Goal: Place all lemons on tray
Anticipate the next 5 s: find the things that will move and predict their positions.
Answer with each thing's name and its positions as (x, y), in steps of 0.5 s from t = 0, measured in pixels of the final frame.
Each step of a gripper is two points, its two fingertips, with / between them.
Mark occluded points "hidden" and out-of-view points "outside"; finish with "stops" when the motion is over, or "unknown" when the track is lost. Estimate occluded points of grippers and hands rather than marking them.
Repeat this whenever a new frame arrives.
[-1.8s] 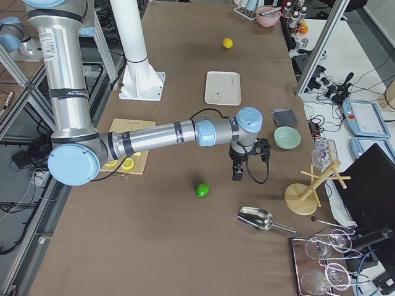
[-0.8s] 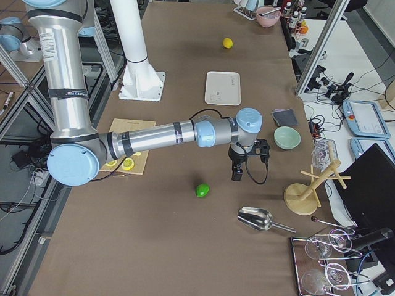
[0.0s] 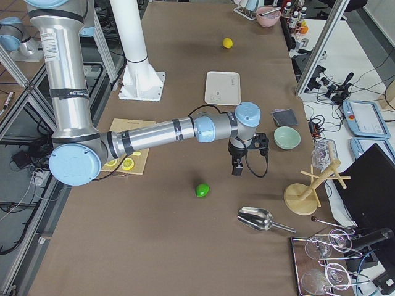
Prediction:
yellow lemon: (228, 43) (228, 43) (228, 43) (228, 43) (228, 43) (228, 43) (227, 43) (226, 44) (225, 48) (224, 58) (222, 69)
robot's left gripper: outside/(231, 0) (234, 11)/(231, 15) (235, 25)/(230, 29) (234, 33)/(228, 37) (233, 35)/(225, 40) (231, 37)/(223, 41) (229, 40)/(222, 44) (226, 43)/(220, 46) (224, 46)/(220, 49) (221, 58)/(219, 60) (218, 68)/(217, 71)
robot's right gripper: (232, 155)/(234, 173) (229, 146)/(232, 163) (227, 142)/(231, 159) stops

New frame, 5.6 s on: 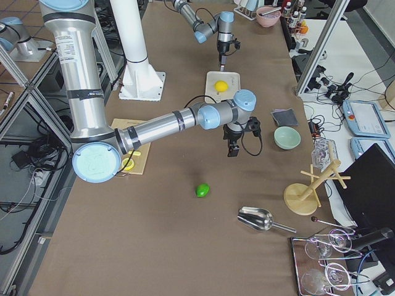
yellow lemon: (221, 86) (221, 96) (221, 93) (221, 89) (221, 85) (221, 83) stops
robot's left gripper: (219, 66)/(220, 70) (233, 48)/(234, 52) (240, 26)/(237, 31) (240, 8)/(236, 12) (238, 6)/(234, 10) stops
robot's right gripper: (225, 139)/(229, 155) (225, 139)/(229, 155) (226, 140)/(230, 156) (222, 146)/(225, 163) (216, 148)/(222, 163) (211, 148)/(220, 161) (204, 163)/(217, 175) (200, 173)/(212, 186) (198, 179)/(210, 192) (196, 182)/(207, 195) (194, 182)/(205, 194)

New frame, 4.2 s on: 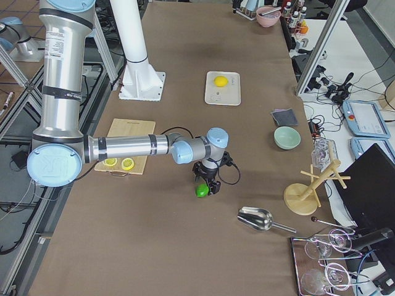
green lime: (202, 190) (202, 190) (202, 190) (204, 187) (206, 165) (208, 135) (210, 105) (213, 94) hidden hidden hidden
robot's left gripper: (236, 7)/(232, 11) (236, 7)/(232, 12) (236, 7)/(232, 12) (236, 7)/(232, 12) (236, 7)/(232, 12) (236, 7)/(232, 12) (236, 8)/(232, 12) (236, 8)/(232, 12) (236, 8)/(232, 12) (236, 7)/(233, 11) outside/(236, 2)
robot's right gripper: (197, 180)/(209, 193) (195, 182)/(206, 195) (195, 183)/(205, 194) (201, 182)/(208, 189) (206, 170)/(213, 177) (215, 135)/(219, 142) (211, 102)/(213, 108) (215, 89)/(215, 95) (217, 86)/(217, 96) (228, 94)/(227, 106) (235, 131)/(237, 146)

